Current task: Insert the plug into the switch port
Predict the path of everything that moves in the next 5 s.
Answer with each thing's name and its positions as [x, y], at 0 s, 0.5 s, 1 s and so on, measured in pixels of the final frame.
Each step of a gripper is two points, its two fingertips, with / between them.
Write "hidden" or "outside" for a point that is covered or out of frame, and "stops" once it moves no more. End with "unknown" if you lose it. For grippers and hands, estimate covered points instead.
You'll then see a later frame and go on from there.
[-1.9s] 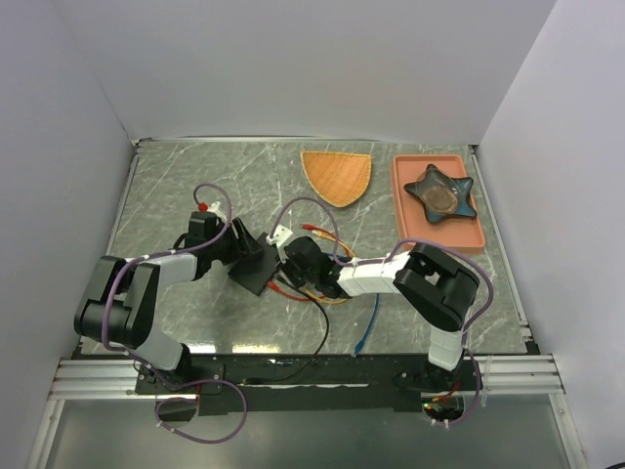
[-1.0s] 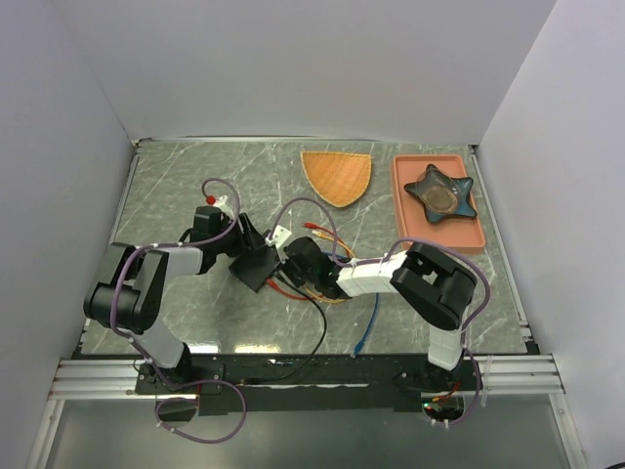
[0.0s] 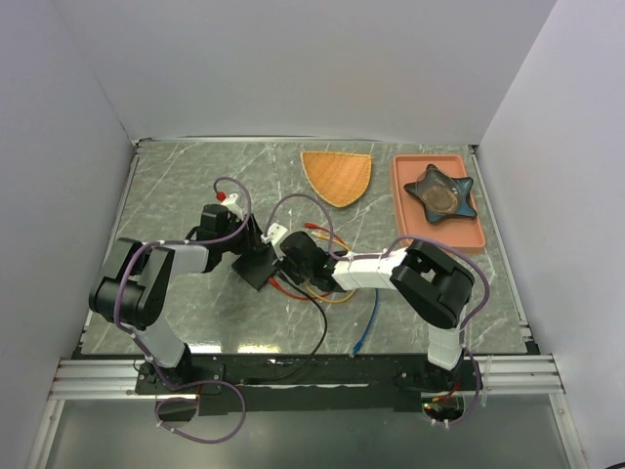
blue ethernet cable: [348, 288] [348, 288] [349, 289] [350, 289] [350, 289] [350, 289] [350, 289] [351, 283] [380, 237] [368, 234] [343, 270]
robot's left gripper: [259, 245]/[272, 244] [257, 247]/[279, 244] [239, 257]/[264, 249] [222, 240]/[249, 231] [219, 236]/[246, 228] [224, 237]/[250, 230] [226, 238]/[252, 231] [226, 238]/[252, 231] [226, 238]/[252, 231] [239, 229]/[261, 226] [243, 226]/[264, 225]
robot's right gripper: [288, 269]/[288, 269] [288, 272]/[288, 272] [288, 278]/[291, 275] [286, 270]/[303, 256] [316, 266]/[339, 255] [364, 270]/[380, 269] [371, 281]/[381, 281] [380, 277]/[380, 277] [413, 234]/[413, 234] [400, 232]/[400, 232] [367, 251]/[367, 251]

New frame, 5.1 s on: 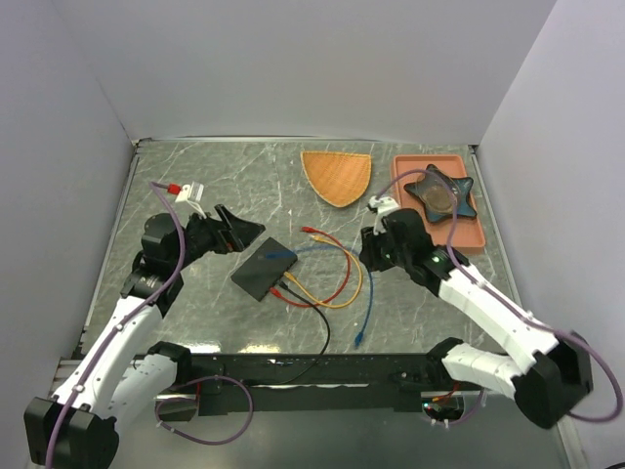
blue ethernet cable: [340, 278] [341, 288] [341, 288] [341, 288] [341, 295] [342, 309] [342, 309] [344, 310] [345, 305] stops
robot's left gripper: [242, 226]/[262, 225] [238, 229]/[261, 226] [234, 239]/[253, 229] [230, 239]/[242, 229] [227, 236]/[240, 229] [225, 236]/[238, 230] [225, 237]/[238, 231] [224, 236]/[238, 231] [220, 230]/[236, 233] [261, 238]/[272, 250] [283, 244]/[288, 249]
robot's right gripper: [360, 258]/[370, 254] [324, 262]/[349, 246] [280, 273]/[298, 251] [269, 277]/[282, 257] [272, 267]/[273, 267] [273, 268]/[276, 264] [274, 273]/[279, 267] [276, 273]/[276, 273] [283, 256]/[283, 256] [285, 258]/[285, 258] [288, 263]/[288, 263]

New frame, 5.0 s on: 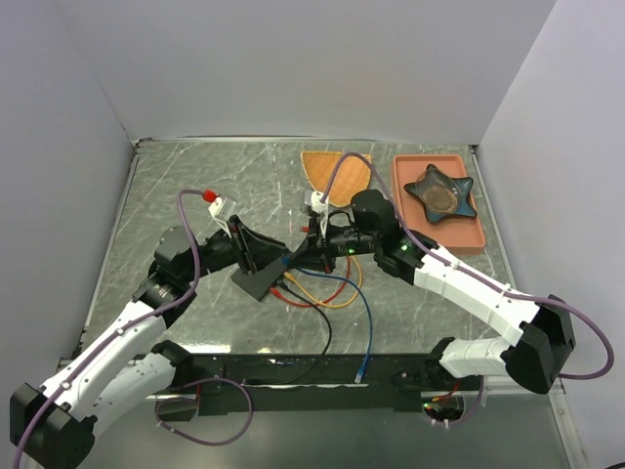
blue ethernet cable: [347, 305] [348, 305] [339, 295] [336, 281] [336, 279] [336, 278] [336, 280] [341, 283] [361, 292] [379, 298] [372, 302]
robot's left gripper: [284, 244]/[288, 248] [286, 245]/[290, 249] [283, 234]/[283, 234] [277, 225]/[277, 225] [274, 225]/[275, 225] [275, 225]/[275, 225] [274, 224]/[275, 224] [254, 229]/[278, 221] [239, 228]/[265, 218] [234, 255]/[259, 243] [241, 259]/[264, 248]
robot's right gripper: [288, 263]/[288, 263] [290, 261]/[290, 261] [292, 265]/[303, 237] [281, 259]/[301, 229] [276, 246]/[290, 227] [276, 242]/[285, 229] [279, 237]/[279, 237] [286, 238]/[286, 237] [303, 247]/[304, 246] [314, 274]/[315, 273] [309, 282]/[310, 281]

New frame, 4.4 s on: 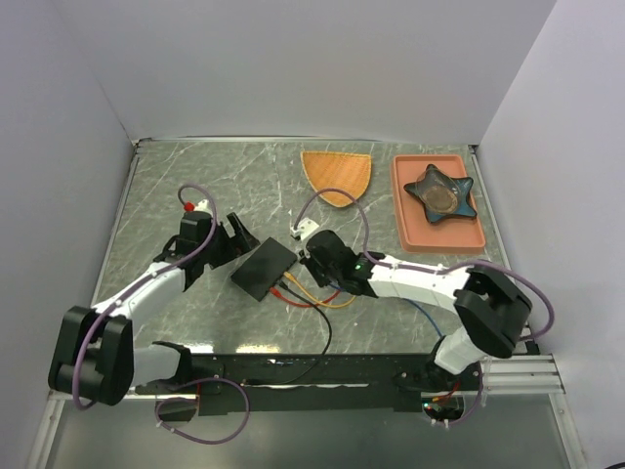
blue ethernet cable: [380, 298] [373, 301] [367, 305] [364, 306] [363, 306] [363, 306] [363, 305] stops
robot's left gripper: [233, 254]/[257, 242] [240, 259]/[264, 248] [244, 256]/[266, 246] [247, 256]/[268, 248] [250, 257]/[270, 249] [251, 257]/[271, 249] stops
robot's right gripper: [313, 270]/[314, 270] [310, 281]/[311, 281] [305, 282]/[306, 282] [303, 279]/[304, 278] [304, 278]/[305, 277] [304, 277]/[305, 276] [303, 276]/[304, 275] [307, 271]/[308, 271] [306, 271]/[307, 270] [299, 279]/[300, 278] [299, 280]/[300, 279]

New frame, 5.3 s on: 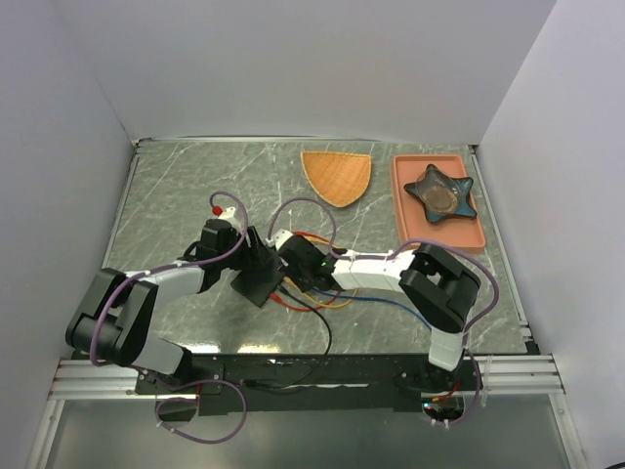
robot's left gripper: [253, 258]/[271, 254] [257, 260]/[273, 257] [258, 260]/[274, 257] [260, 259]/[275, 257] [263, 257]/[277, 256] [263, 254]/[277, 254] [263, 254]/[276, 254] [264, 255]/[277, 255] [263, 256]/[276, 256] [248, 258]/[276, 255] [209, 232]/[239, 221]
robot's right gripper: [300, 281]/[300, 280] [300, 286]/[301, 285] [300, 285]/[301, 284] [300, 284]/[301, 284] [300, 284]/[300, 283] [297, 282]/[298, 281] [297, 282]/[298, 281] [296, 281]/[297, 280] [296, 281]/[297, 280] [291, 277]/[292, 276] [285, 261]/[301, 249]

